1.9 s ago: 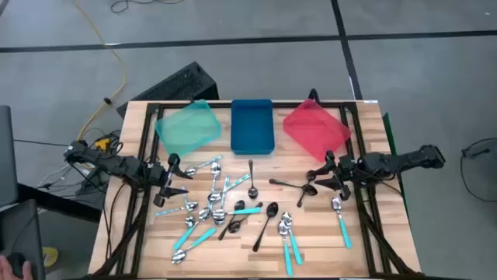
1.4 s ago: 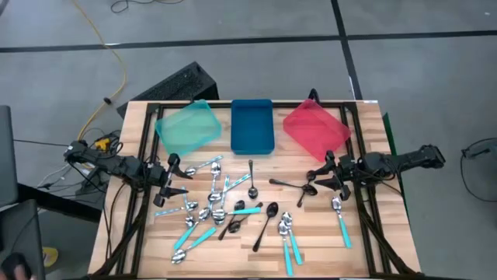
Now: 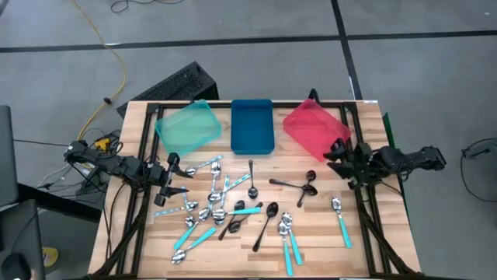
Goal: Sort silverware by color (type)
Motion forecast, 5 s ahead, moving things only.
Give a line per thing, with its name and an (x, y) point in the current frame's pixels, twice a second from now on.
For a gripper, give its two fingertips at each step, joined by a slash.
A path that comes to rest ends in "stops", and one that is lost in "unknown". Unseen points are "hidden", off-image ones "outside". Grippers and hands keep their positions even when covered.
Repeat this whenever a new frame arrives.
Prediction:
teal-handled spoon: (342, 222) (342, 222) (342, 222) (342, 222) (342, 222) (342, 222) (342, 222) (342, 222) (340, 221) (322, 209) (287, 179)
robot's left gripper: (193, 179)/(189, 191) (193, 178)/(189, 189) (190, 153)/(192, 162) (185, 143)/(189, 149) (192, 156)/(194, 164) (190, 161)/(190, 170) stops
robot's right gripper: (326, 163)/(323, 155) (328, 139)/(328, 132) (330, 151)/(336, 146) (337, 177)/(344, 173) (331, 207)/(342, 201) (341, 225)/(353, 221) (335, 217)/(347, 213) (334, 222)/(344, 218) (340, 220)/(342, 219) (320, 208)/(322, 207) (262, 161)/(264, 160)

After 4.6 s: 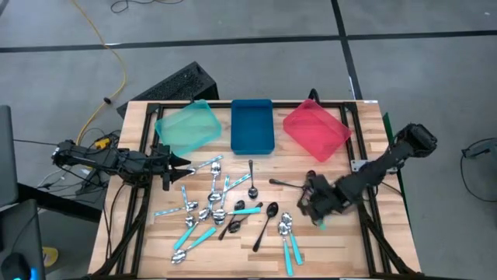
teal-handled spoon: (315, 203) (280, 172) (246, 142) (211, 111) (209, 116) (206, 121) (193, 131) (189, 133) stops
robot's right gripper: (310, 200)/(312, 200) (252, 152)/(253, 150) (208, 125)/(210, 124) (200, 113)/(202, 111) (200, 117)/(201, 115) (198, 122)/(199, 118) (198, 122)/(200, 117) (228, 110)/(230, 105) (278, 143)/(280, 138) (302, 172)/(305, 167) (304, 189)/(307, 181)

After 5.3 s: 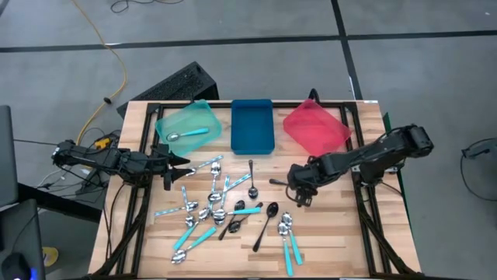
black spoon: (296, 186) (296, 186) (296, 185) (297, 184) (289, 172) (269, 146) (249, 120) (245, 114) (245, 119) (245, 122) (245, 125)
robot's right gripper: (300, 191)/(304, 179) (298, 190)/(301, 179) (301, 190)/(304, 180) (303, 186)/(303, 185) (295, 184)/(296, 183) (276, 179)/(276, 177) (245, 129)/(246, 128) (245, 118)/(246, 118) (241, 123)/(242, 123) (241, 128)/(242, 128) (241, 128)/(242, 128)

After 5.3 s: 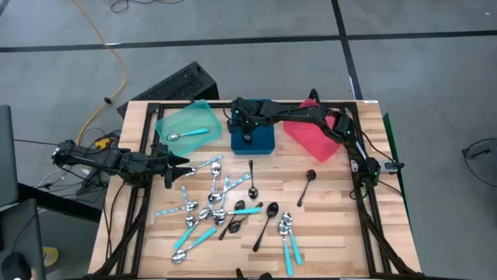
robot's right gripper: (241, 128)/(243, 128) (239, 128)/(244, 127) (253, 122)/(257, 118) (293, 152)/(297, 147) (304, 202)/(308, 196) (297, 222)/(305, 215) (294, 235)/(302, 228) (292, 238)/(301, 231) (290, 238)/(298, 230) (291, 237)/(298, 231) (294, 229)/(296, 228)

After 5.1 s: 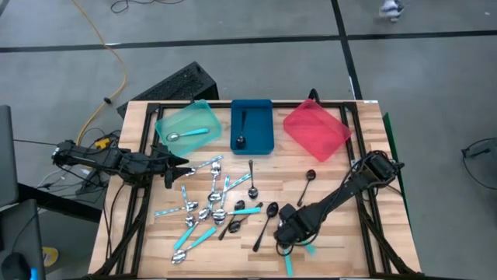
teal-handled spoon: (297, 232) (285, 205) (263, 176) (243, 152) (226, 131) (211, 122) (206, 121) (205, 123) stops
robot's right gripper: (294, 227)/(296, 225) (285, 205)/(287, 203) (258, 179)/(260, 177) (234, 152)/(235, 150) (217, 121)/(218, 119) (198, 109)/(198, 106) (195, 118)/(195, 116) (194, 124)/(195, 122) (198, 124)/(199, 122) stops

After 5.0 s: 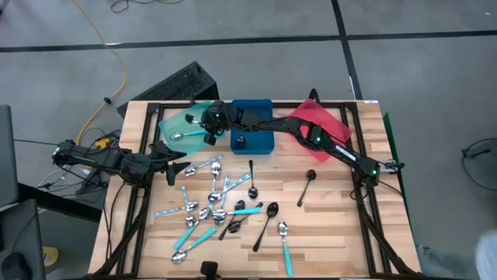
robot's left gripper: (186, 155)/(190, 163) (186, 155)/(190, 163) (186, 155)/(190, 163) (187, 157)/(190, 165) (189, 170)/(190, 180) (200, 178)/(201, 188) (216, 172)/(219, 183) (232, 176)/(233, 187) (234, 179)/(235, 189) (235, 184)/(236, 185) (239, 179)/(239, 180)
robot's right gripper: (200, 126)/(201, 124) (199, 128)/(202, 122) (198, 113)/(201, 104) (243, 103)/(247, 92) (271, 144)/(274, 132) (275, 187)/(274, 174) (278, 195)/(279, 182) (279, 201)/(280, 188) (278, 201)/(280, 188) (278, 204)/(280, 190) (275, 201)/(277, 188)

